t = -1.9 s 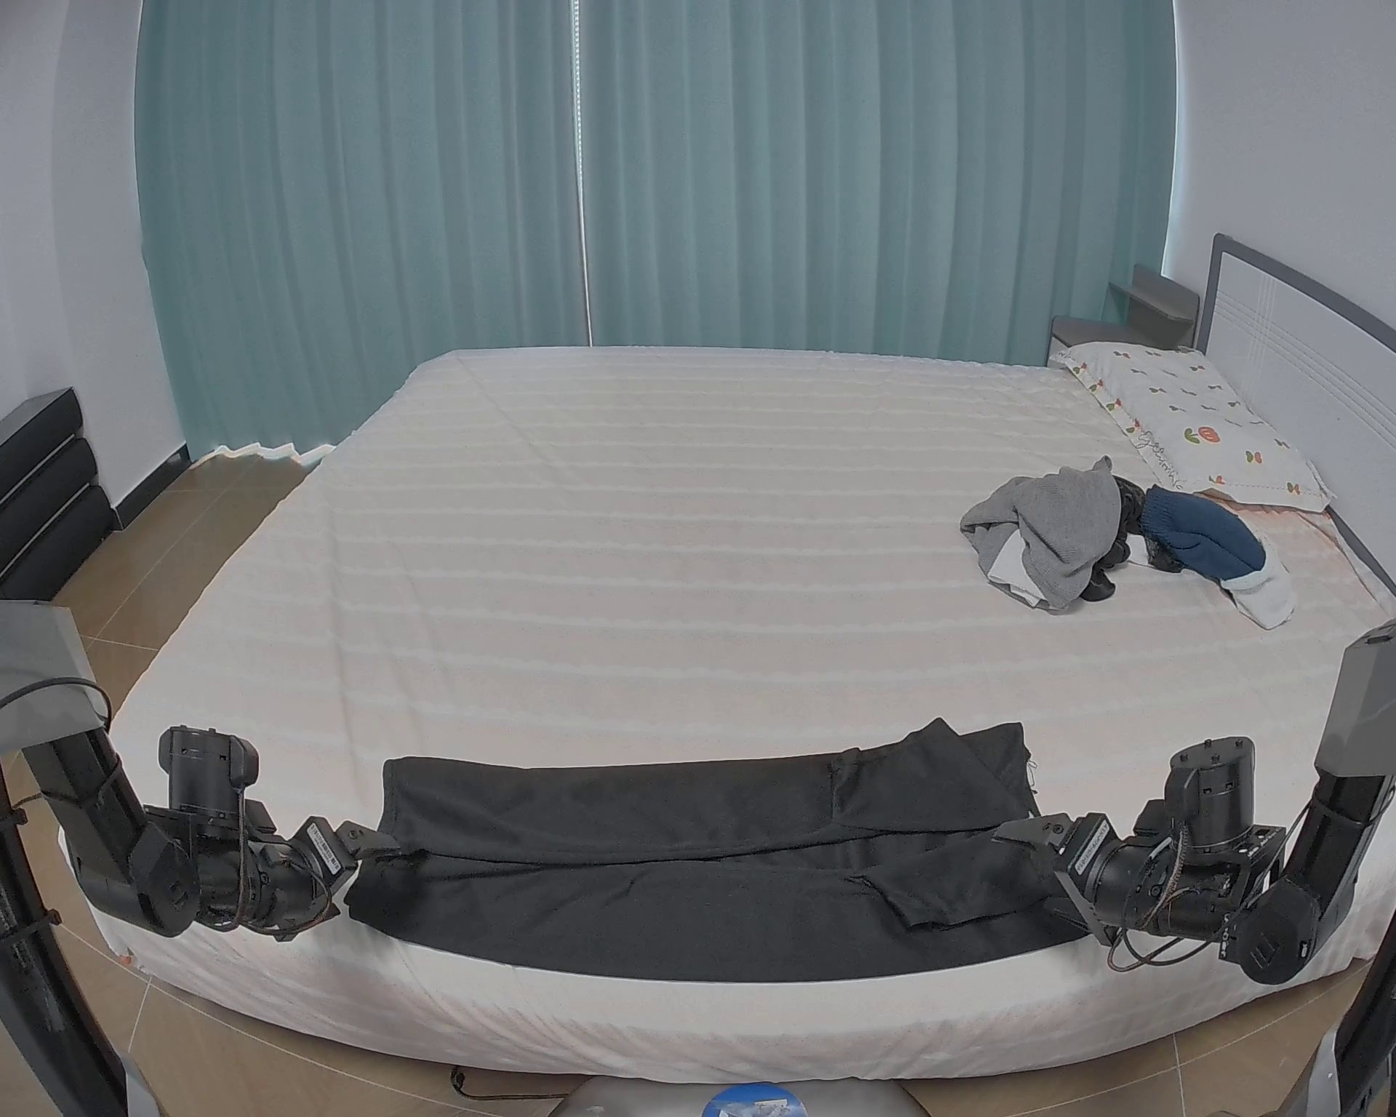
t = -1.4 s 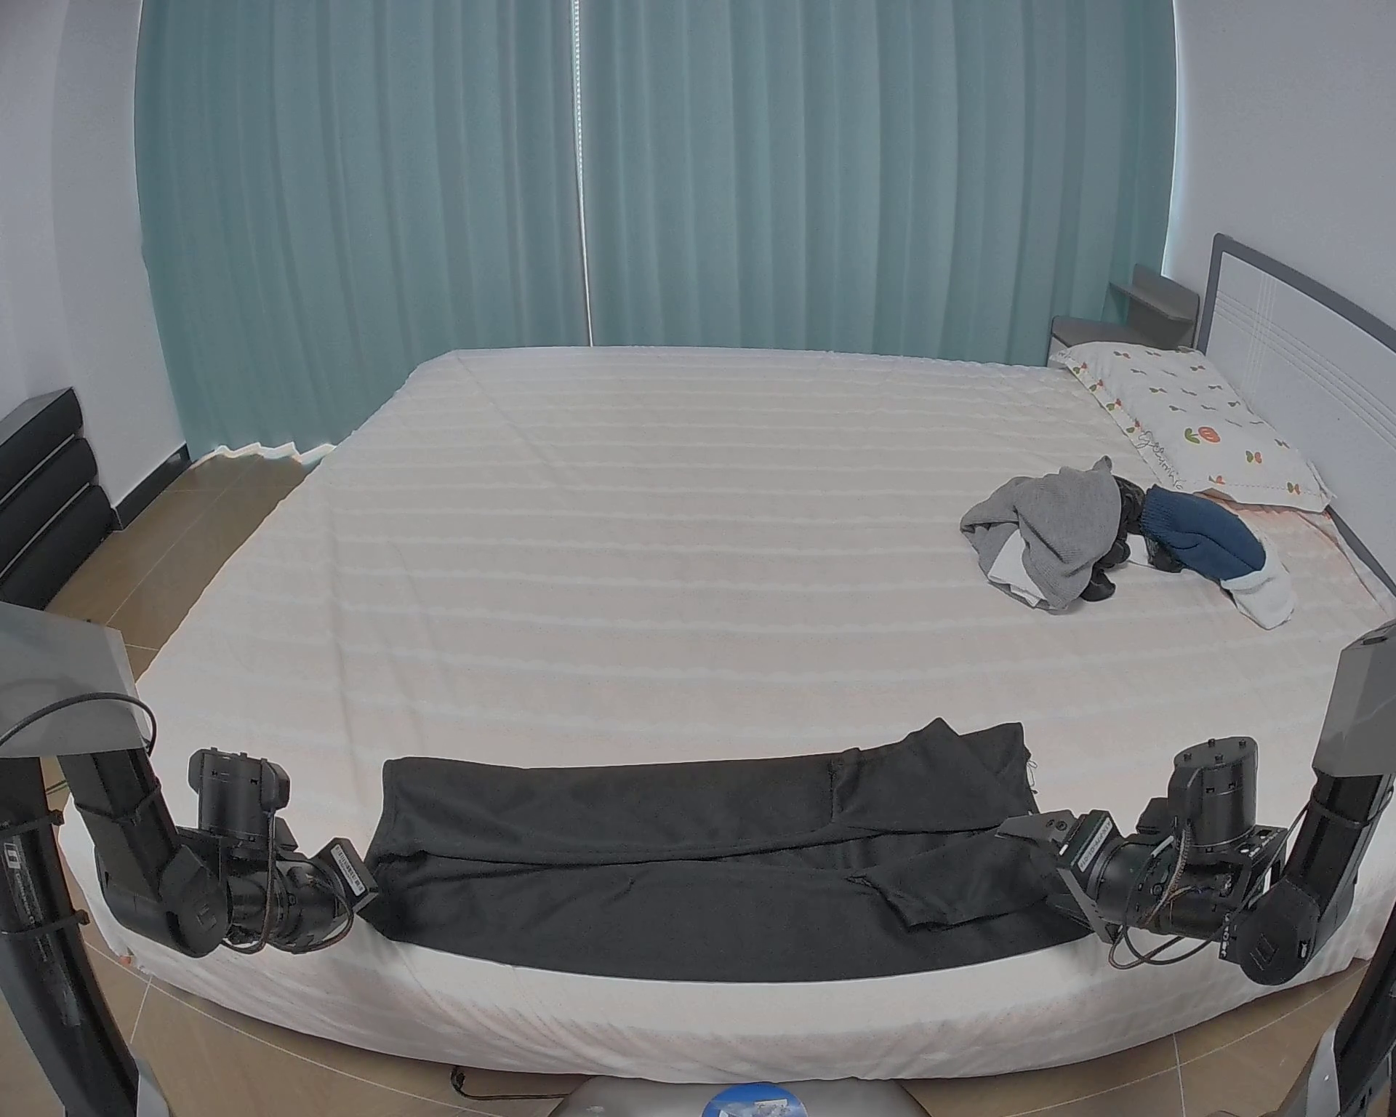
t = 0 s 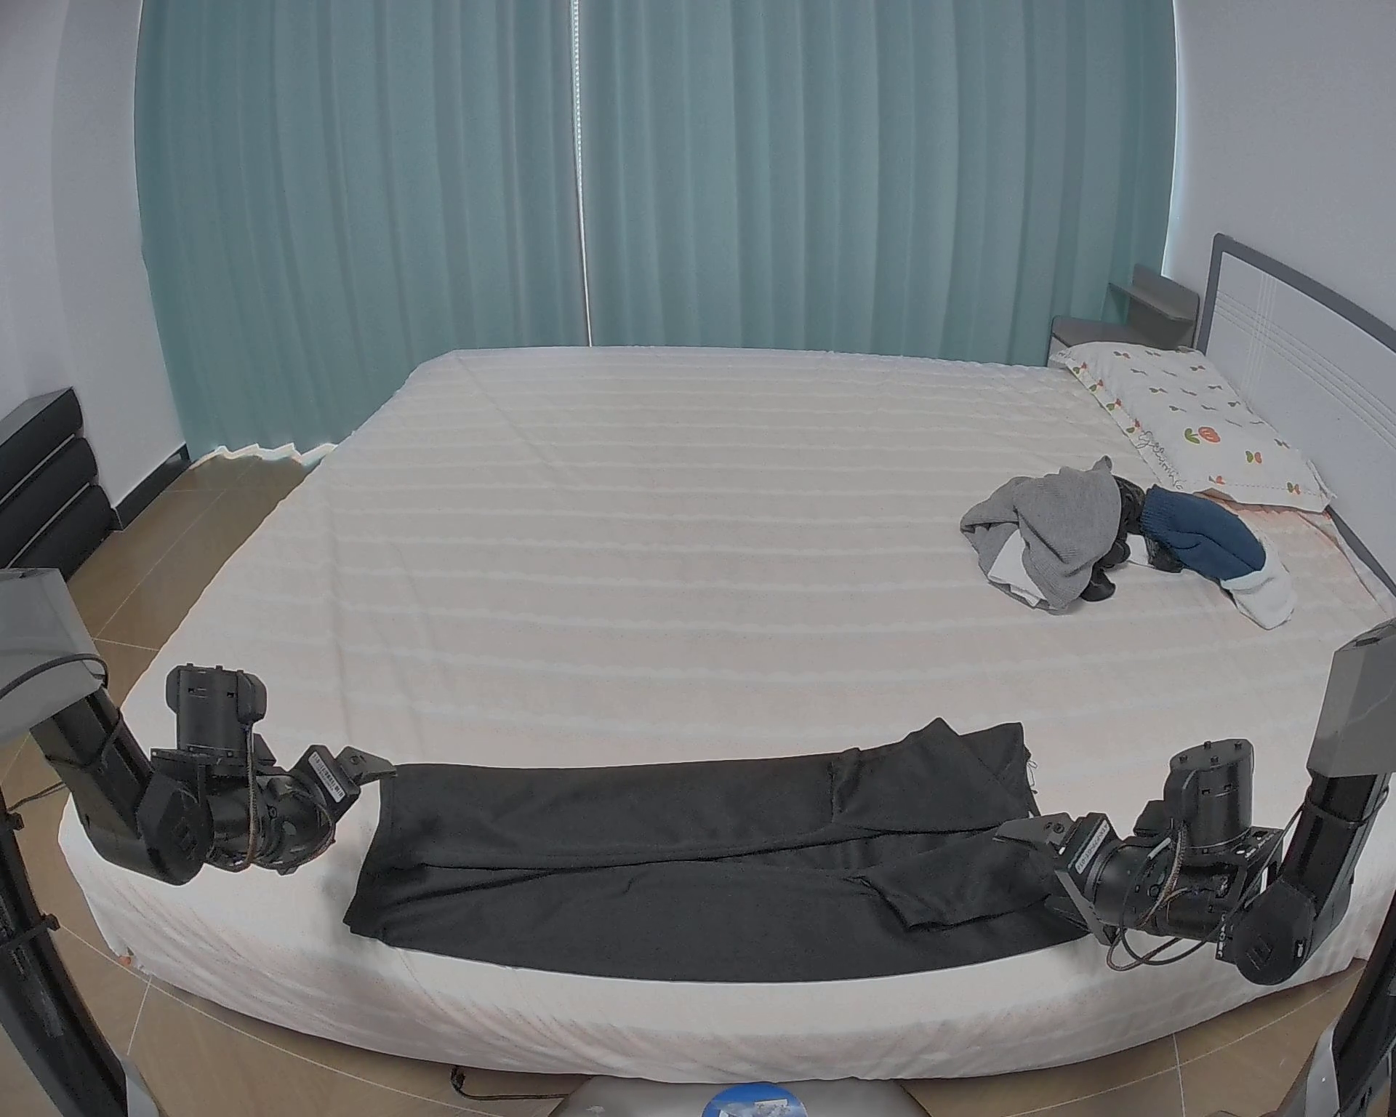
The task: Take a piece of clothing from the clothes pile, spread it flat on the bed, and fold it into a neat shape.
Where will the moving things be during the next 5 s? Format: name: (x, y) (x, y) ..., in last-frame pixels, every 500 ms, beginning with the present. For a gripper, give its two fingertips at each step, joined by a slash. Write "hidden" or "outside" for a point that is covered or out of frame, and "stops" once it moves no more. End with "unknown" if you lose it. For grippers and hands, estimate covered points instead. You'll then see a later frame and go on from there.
robot's left gripper: (338, 836)/(398, 772) (369, 859)/(429, 811) (379, 838)/(383, 836) (372, 837)/(380, 831) (358, 827)/(425, 779) (358, 808)/(433, 773) (370, 840)/(447, 818) (380, 848)/(451, 831) (407, 833)/(412, 832) (400, 826)/(405, 824) (403, 812)/(408, 809)

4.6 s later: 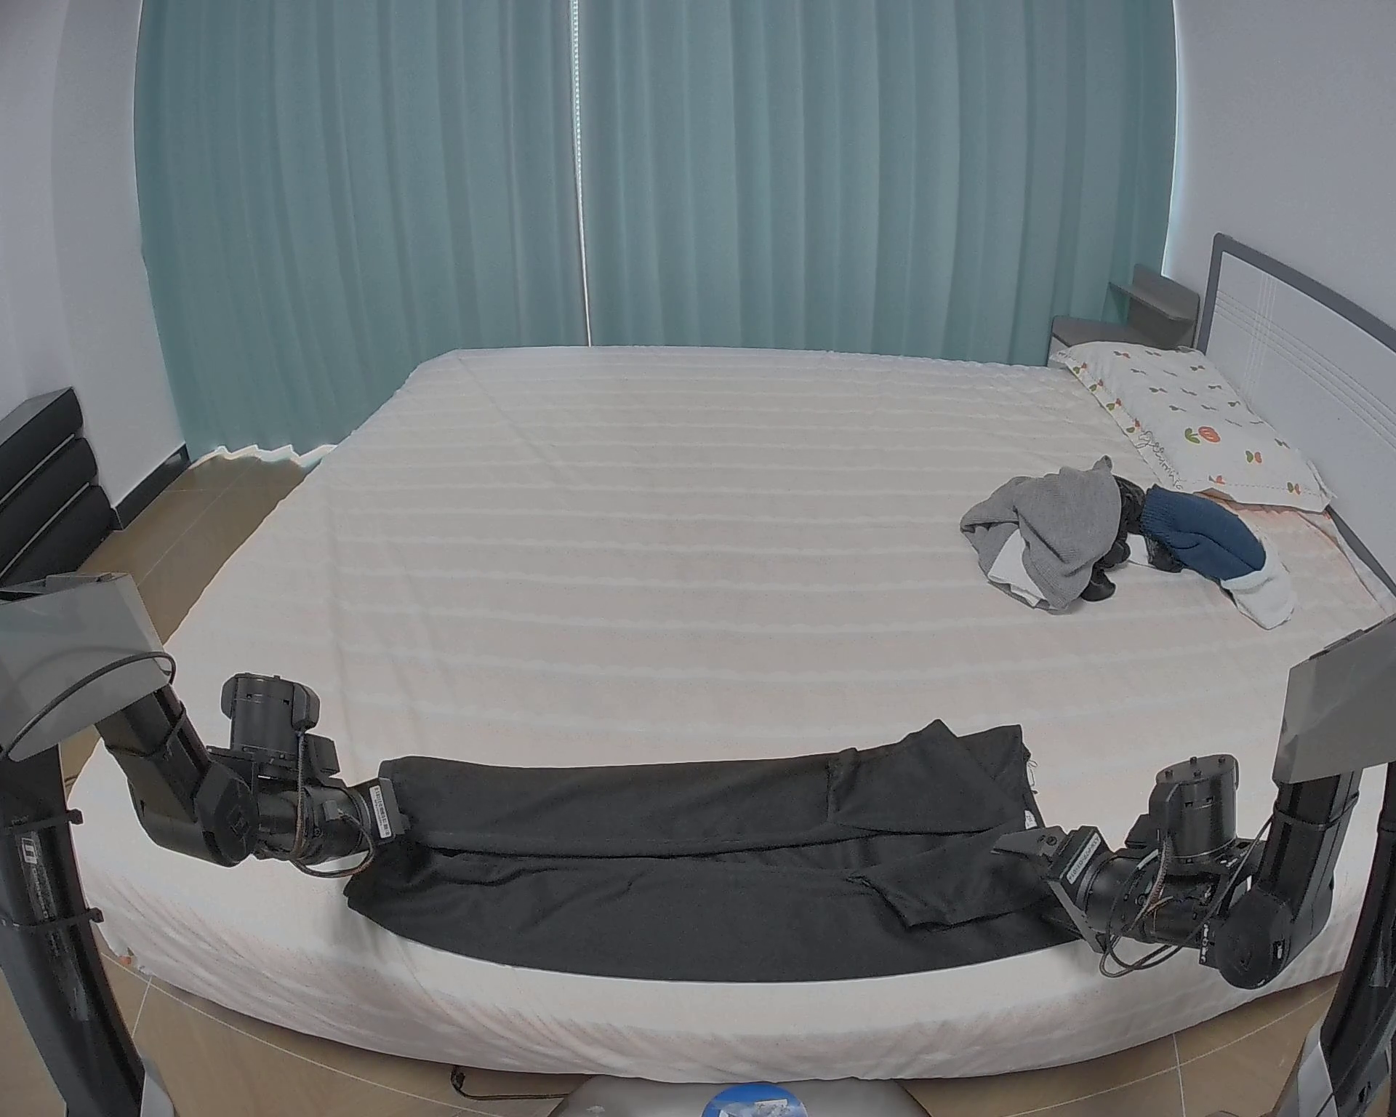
black trousers: (711, 857) (717, 846) (722, 836) (691, 833) (636, 836) (581, 839) (540, 845) (529, 849) (533, 849) (561, 849) (652, 851)
robot's left gripper: (400, 826)/(406, 824) (405, 802)/(411, 799) (423, 777)/(428, 774) (449, 763)/(455, 760) (521, 729)/(528, 726) (616, 715)/(623, 711) (630, 743)/(671, 725) (559, 760)/(659, 712) (493, 775)/(577, 703) (454, 786)/(518, 703) (444, 809)/(503, 729)
robot's right gripper: (1003, 836)/(1048, 902) (1010, 828)/(1054, 895) (1040, 800)/(1076, 872) (1043, 796)/(1079, 868) (1043, 796)/(1079, 868) (1043, 796)/(1079, 868) (1042, 797)/(1078, 869) stops

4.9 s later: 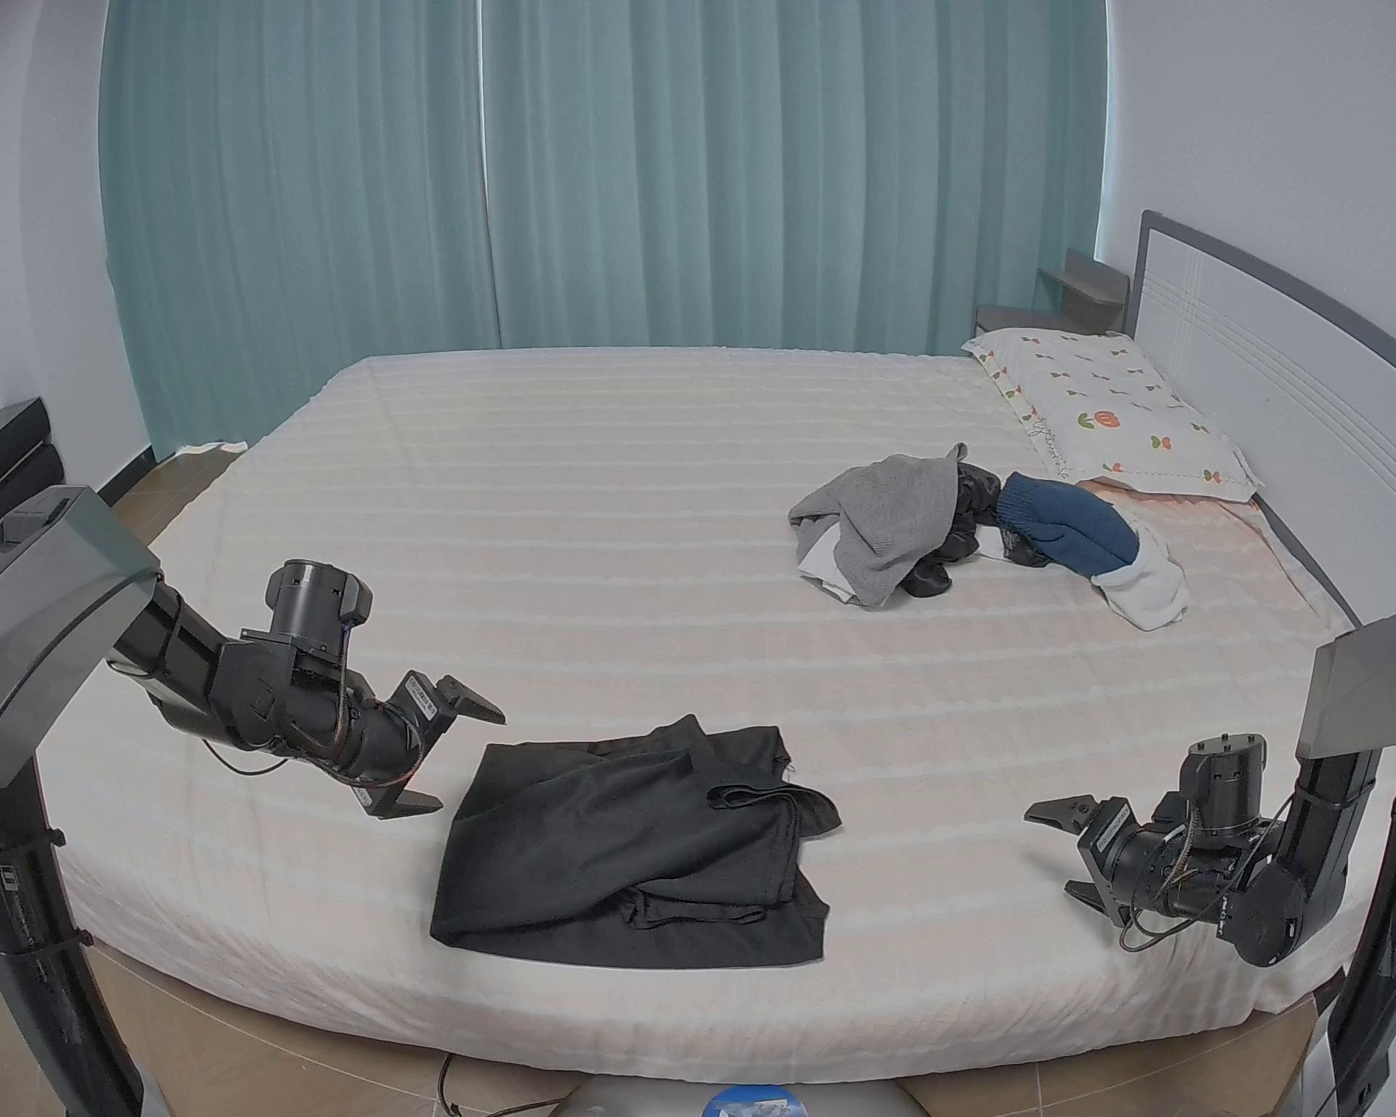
black trousers: (633, 851) (729, 853) (733, 866) (772, 866) (790, 867) stops
robot's left gripper: (439, 804)/(499, 723) (452, 818)/(511, 739) (463, 827)/(525, 752) (466, 831)/(529, 757) (467, 831)/(530, 757) (467, 830)/(530, 757) (467, 831)/(530, 757) (468, 829)/(530, 756) (529, 797)/(603, 731) (591, 789)/(673, 739) (636, 772)/(641, 769)
robot's right gripper: (1033, 803)/(1071, 875) (1009, 796)/(1049, 866) (920, 822)/(973, 882) (859, 780)/(920, 844) (827, 774)/(891, 837) (852, 703)/(912, 765) (886, 680)/(953, 724) (898, 721)/(939, 741) (955, 730)/(959, 732) stops

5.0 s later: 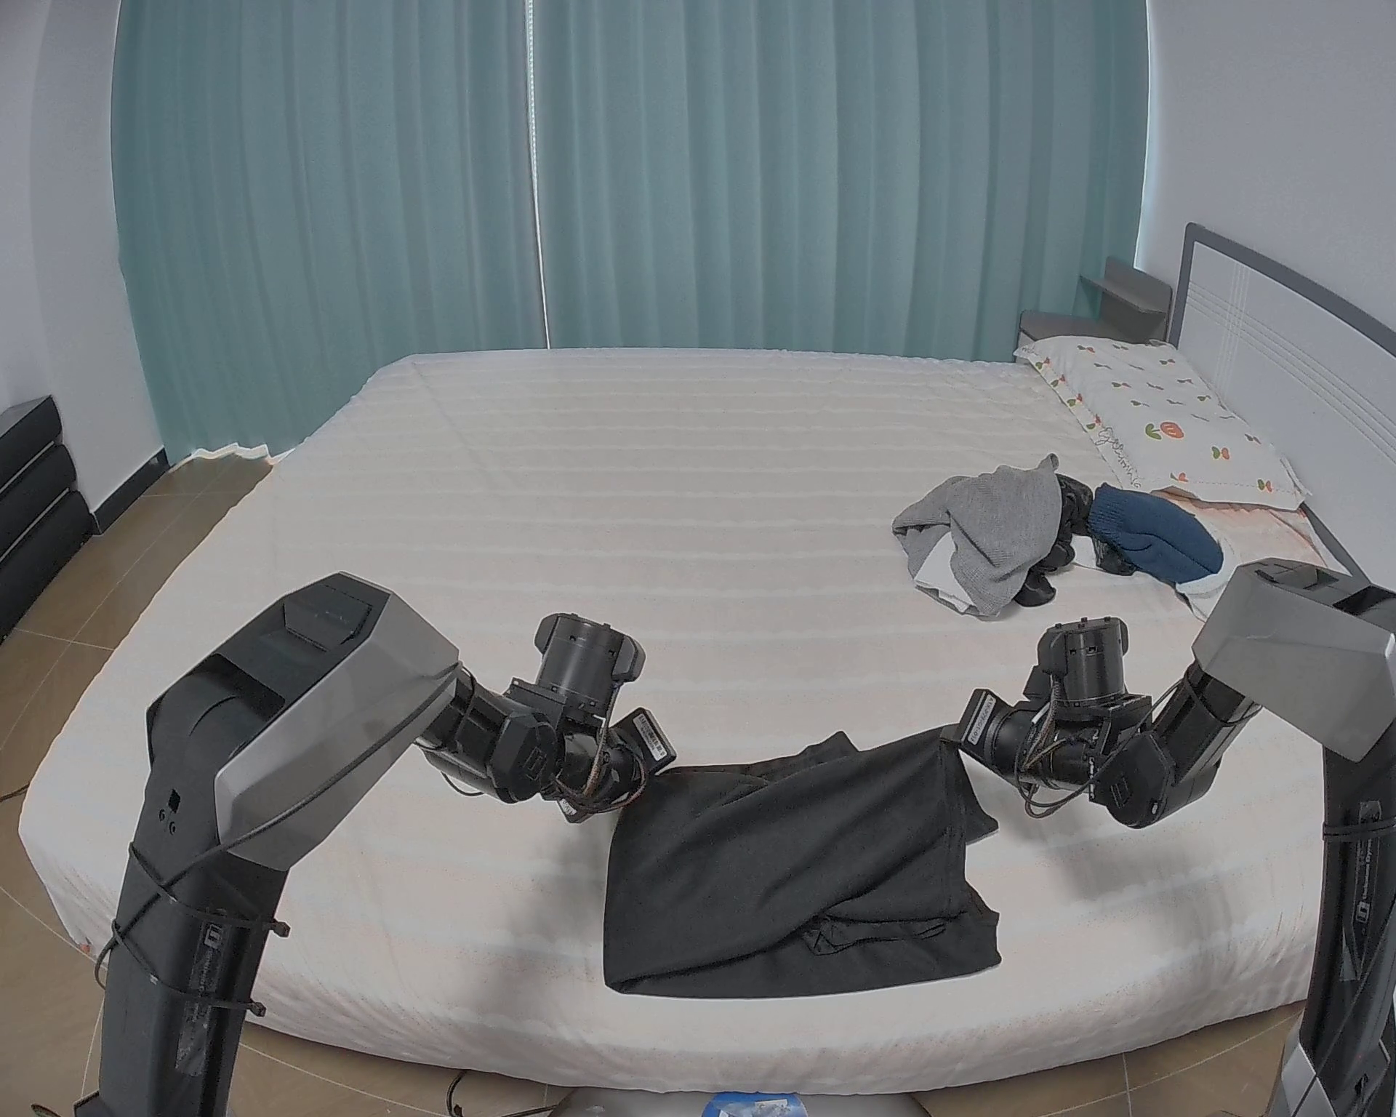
robot's left gripper: (636, 772)/(641, 769) (601, 760)/(606, 756) (602, 763)/(607, 759) (568, 789)/(641, 735) stops
robot's right gripper: (947, 723)/(950, 726) (932, 719)/(936, 722) (908, 722)/(972, 764) (896, 840)/(968, 872) (877, 867)/(952, 895) (917, 883)/(922, 885) (941, 894)/(945, 896) (917, 880)/(988, 913) (895, 845)/(959, 879) (939, 860)/(943, 862) (968, 860)/(971, 862)

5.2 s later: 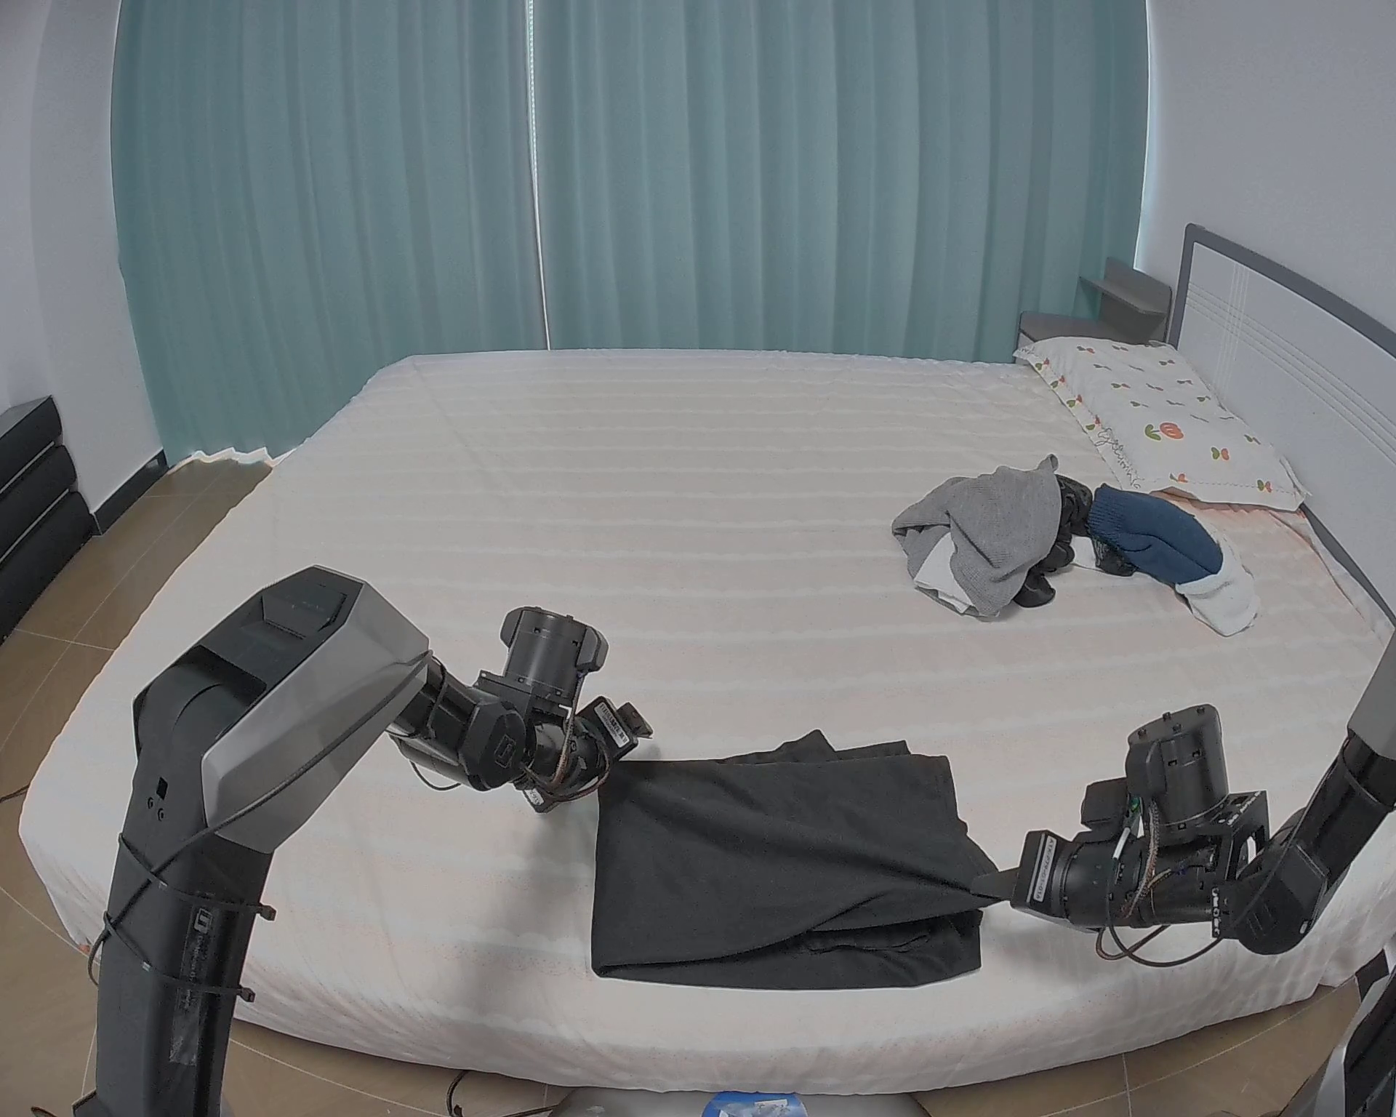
robot's left gripper: (565, 788)/(638, 734) (564, 790)/(638, 735) (564, 802)/(639, 747) (565, 802)/(639, 747) (567, 800)/(642, 745) (607, 771)/(612, 768) (592, 769)/(596, 766) stops
robot's right gripper: (978, 881)/(982, 882) (944, 913)/(1012, 920) (914, 765)/(984, 802) (924, 743)/(928, 746) (938, 723)/(942, 726) (937, 721)/(941, 723) (924, 711)/(928, 714) (896, 692)/(945, 731) (933, 793)/(1002, 837) (947, 877)/(1000, 894) (992, 907)/(996, 908)

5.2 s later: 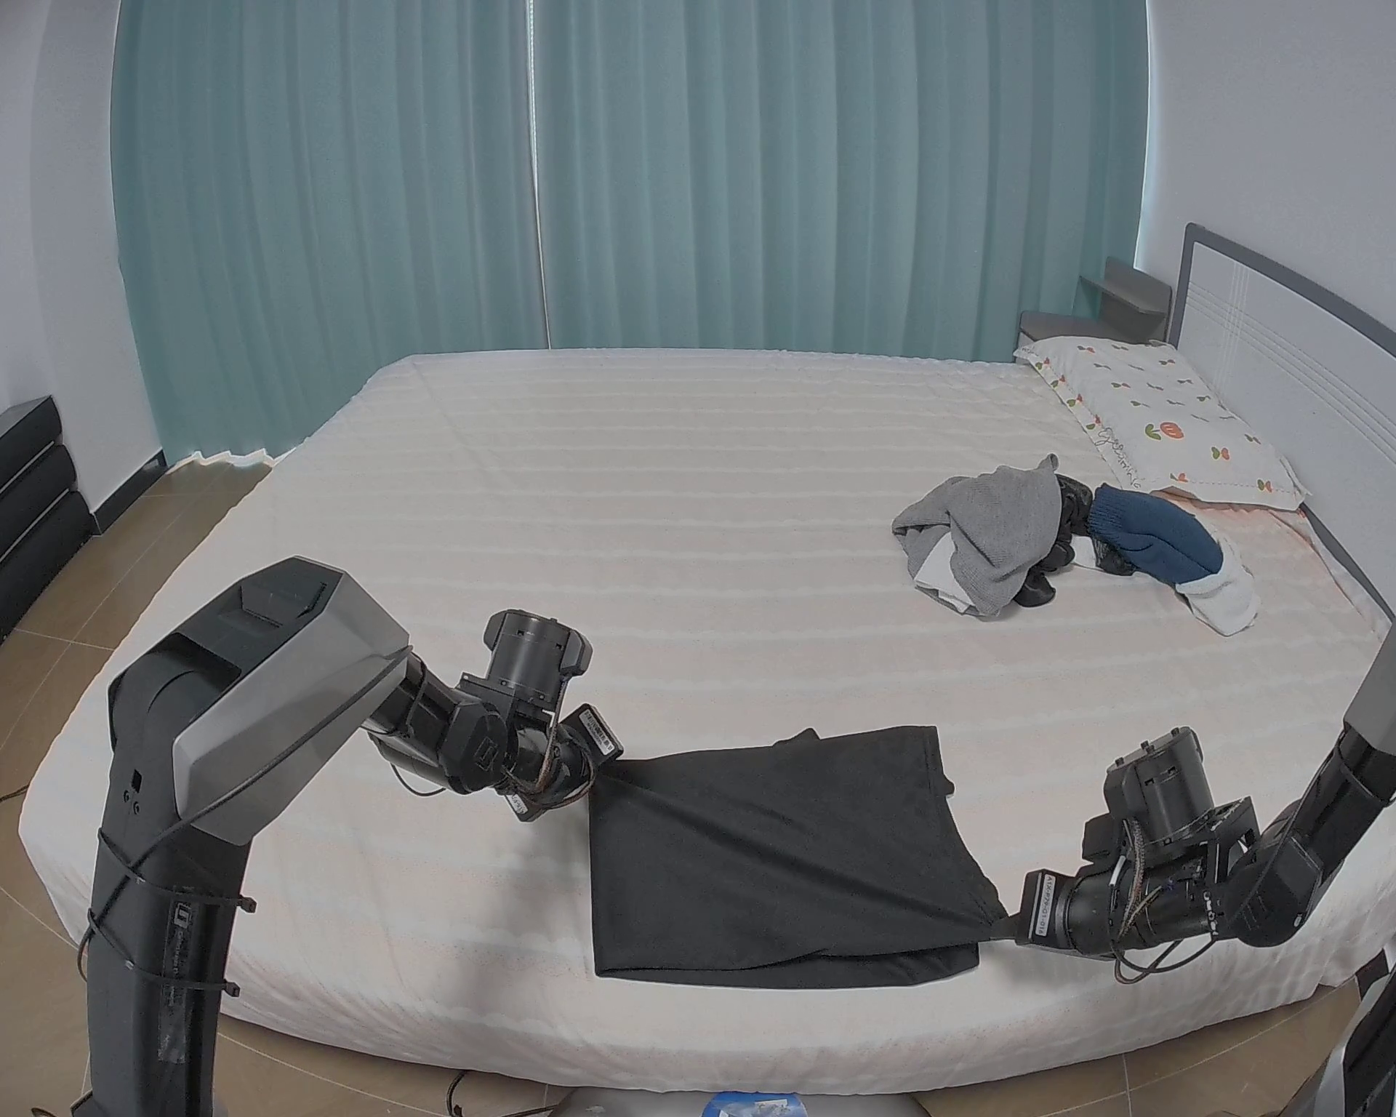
robot's left gripper: (587, 771)/(591, 768) (587, 770)/(591, 767) (587, 771)/(591, 768) (584, 772)/(594, 764) (549, 790)/(623, 733) (544, 784)/(618, 726) (547, 782)/(622, 723) (567, 809)/(645, 753) (573, 843)/(660, 810) (635, 846)/(655, 840) (632, 831)/(639, 829)
robot's right gripper: (998, 923)/(1002, 924) (992, 954)/(997, 954) (952, 875)/(1033, 899) (919, 727)/(987, 779) (901, 714)/(913, 725) (928, 712)/(931, 716) (932, 700)/(936, 703) (919, 690)/(974, 749) (961, 765)/(1012, 824) (996, 800)/(1034, 866) (1001, 808)/(1039, 874)

